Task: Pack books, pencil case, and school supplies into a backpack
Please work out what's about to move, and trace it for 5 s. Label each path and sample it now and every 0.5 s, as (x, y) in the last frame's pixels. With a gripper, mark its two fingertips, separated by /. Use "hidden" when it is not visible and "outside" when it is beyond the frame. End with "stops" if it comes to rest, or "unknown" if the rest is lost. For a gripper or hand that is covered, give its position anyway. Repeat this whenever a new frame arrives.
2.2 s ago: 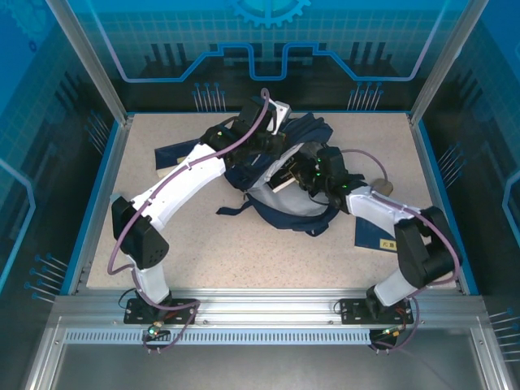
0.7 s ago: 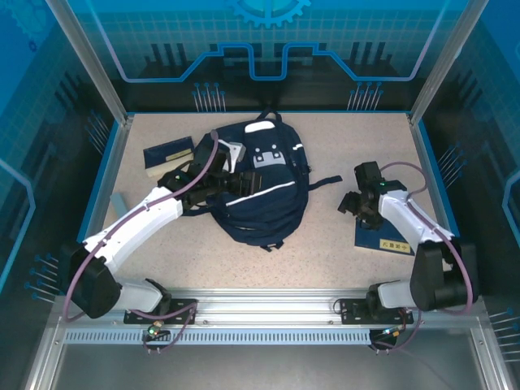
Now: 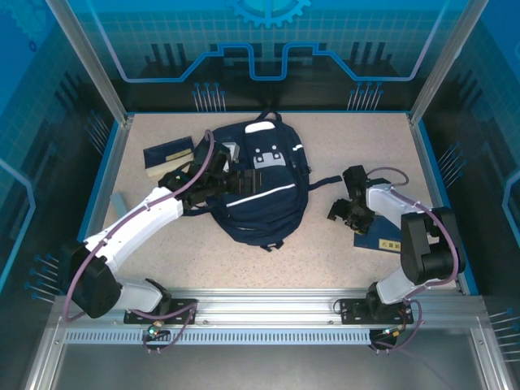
blue book with yellow label: (384, 232) (382, 232) (367, 237) (351, 242) (342, 245) (341, 245) (339, 245) (338, 245) (335, 246) (335, 245) (334, 241)
left gripper: (259, 176)/(257, 192) (260, 176)/(258, 192) (264, 178)/(262, 193) (269, 179)/(266, 194) (280, 186)/(276, 200) (301, 201)/(295, 212) (321, 217)/(314, 224) (331, 227)/(323, 232) (323, 232)/(313, 235) stops
right gripper: (331, 215)/(355, 230) (332, 216)/(355, 230) (320, 225)/(343, 237) (307, 234)/(331, 245) (305, 240)/(328, 252) (319, 242)/(340, 257) (334, 245)/(353, 263) (342, 246)/(359, 265) (343, 243)/(358, 260) (345, 241)/(358, 255) (349, 232)/(357, 242)

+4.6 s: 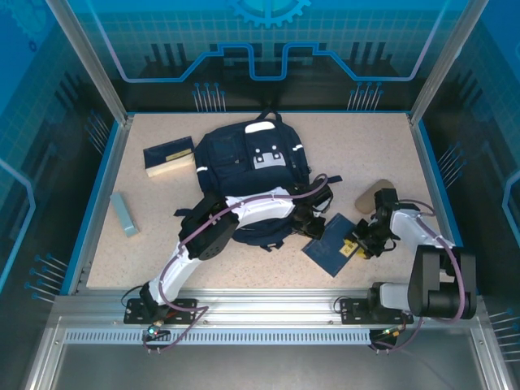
blue book with yellow label: (336, 245) (333, 240) (336, 236) (321, 206) (305, 191) (289, 186) (277, 171) (267, 148) (259, 129) (258, 136) (266, 148)
left gripper: (321, 235)/(310, 236) (321, 234)/(310, 236) (327, 225)/(315, 230) (303, 187)/(291, 199) (295, 171)/(279, 186) (284, 170)/(273, 179) (268, 157)/(263, 163) (255, 138)/(251, 144) (245, 124)/(240, 130) (245, 130)/(240, 136) (248, 146)/(244, 152)
right gripper: (345, 241)/(358, 253) (350, 230)/(357, 240) (351, 223)/(355, 228) (339, 194)/(342, 200) (322, 179)/(326, 186) (312, 173)/(321, 185) (303, 164)/(310, 181) (288, 152)/(289, 175) (276, 140)/(271, 165) (275, 146)/(276, 166) (281, 158)/(286, 168)

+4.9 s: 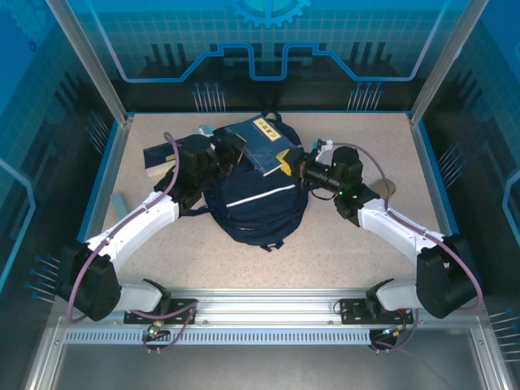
navy backpack: (253, 180) (253, 180) (253, 180) (253, 180) (254, 179) (255, 178) (256, 177) (258, 177) (264, 180) (269, 182) (271, 180)
blue book with yellow label: (262, 145) (286, 159) (310, 174) (335, 188) (334, 186) (334, 184) (333, 184) (322, 191) (293, 185) (281, 177) hidden
left gripper: (246, 141)/(242, 147) (257, 165)/(252, 170) (268, 190)/(262, 194) (279, 215)/(271, 217) (280, 201)/(273, 204) (280, 188)/(275, 191) (278, 177)/(274, 180) stops
right gripper: (277, 156)/(282, 166) (299, 168)/(303, 176) (320, 180)/(325, 187) (342, 193)/(346, 197) (343, 193)/(347, 198) (344, 194)/(348, 199) (343, 195)/(347, 201) (331, 198)/(335, 204) (305, 191)/(309, 196) (288, 183)/(292, 189) (276, 180)/(279, 188)

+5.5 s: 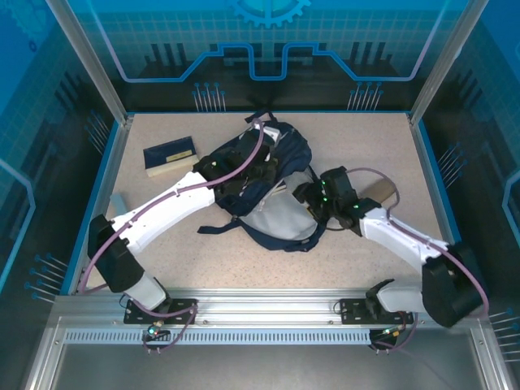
navy backpack: (269, 184) (273, 187) (277, 190) (280, 193) (296, 195) stops
dark navy book with yellow label: (170, 157) (170, 157) (170, 157) (170, 157) (170, 157) (170, 157) (171, 157) (173, 164) (184, 182) (200, 201) (206, 211)
left gripper: (275, 177)/(271, 180) (271, 175)/(259, 184) (266, 173)/(248, 187) (262, 171)/(236, 191) (243, 148)/(219, 167) (202, 138)/(177, 160) (184, 141)/(160, 166) (188, 153)/(165, 178) (208, 171)/(183, 197) (224, 188)/(197, 214) (220, 196)/(195, 218)
right gripper: (294, 193)/(308, 210) (299, 193)/(313, 209) (303, 194)/(318, 207) (308, 195)/(323, 206) (317, 197)/(331, 209) (315, 194)/(330, 206) (313, 193)/(328, 205) (311, 191)/(327, 203) (311, 190)/(327, 202) (311, 192)/(327, 204) (304, 193)/(321, 205)

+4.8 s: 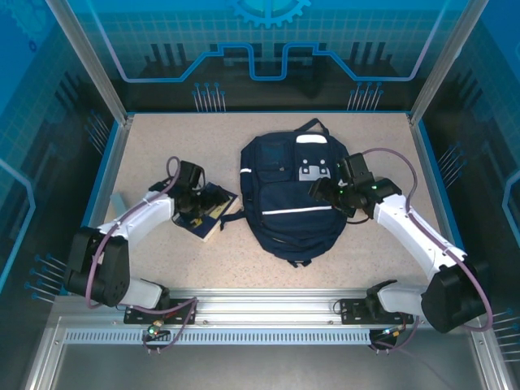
dark navy book with yellow label: (206, 211) (206, 211) (200, 225) (199, 240) (199, 241) (199, 241) (206, 237) (208, 222) (205, 200) (202, 178) (208, 165)
left gripper: (227, 197)/(200, 220) (209, 195)/(187, 214) (206, 214)/(183, 236) (204, 227)/(179, 252) (198, 223)/(172, 249) (198, 231)/(172, 255) (202, 228)/(180, 248) (202, 215)/(185, 232) (199, 198)/(186, 210) (195, 180)/(187, 188) (202, 169)/(195, 177)
right gripper: (310, 192)/(327, 204) (293, 195)/(312, 206) (256, 203)/(276, 212) (222, 219)/(243, 224) (214, 228)/(234, 233) (213, 232)/(231, 236) (216, 231)/(232, 236) (222, 219)/(239, 227) (231, 201)/(249, 212) (240, 182)/(259, 197) (243, 171)/(257, 188)

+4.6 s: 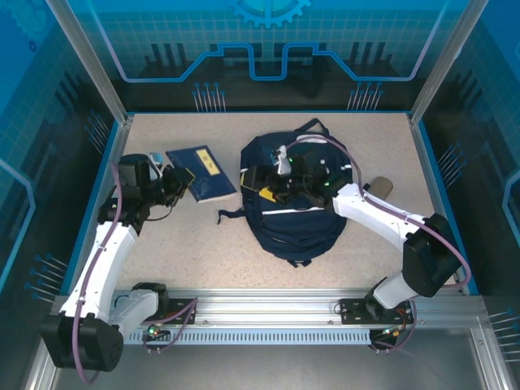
dark navy book with yellow label: (201, 174) (210, 163) (218, 152) (226, 145) (247, 149) (277, 151) (342, 169) (358, 183) (359, 187) (360, 188) (357, 191)
left gripper: (194, 176)/(188, 184) (203, 167)/(197, 175) (213, 157)/(207, 166) (222, 150)/(216, 160) (230, 158)/(217, 174) (239, 168)/(215, 194) (295, 205)/(280, 214) (309, 226)/(296, 231) (310, 231)/(297, 237) (304, 229)/(296, 232) (302, 216)/(297, 218)
right gripper: (241, 179)/(261, 194) (243, 169)/(256, 187) (245, 160)/(252, 180) (245, 151)/(248, 173) (260, 154)/(265, 170) (287, 161)/(291, 168) (343, 178)/(347, 184) (358, 191)/(362, 197) (359, 195)/(364, 201) (359, 197)/(363, 202) (358, 200)/(362, 206)

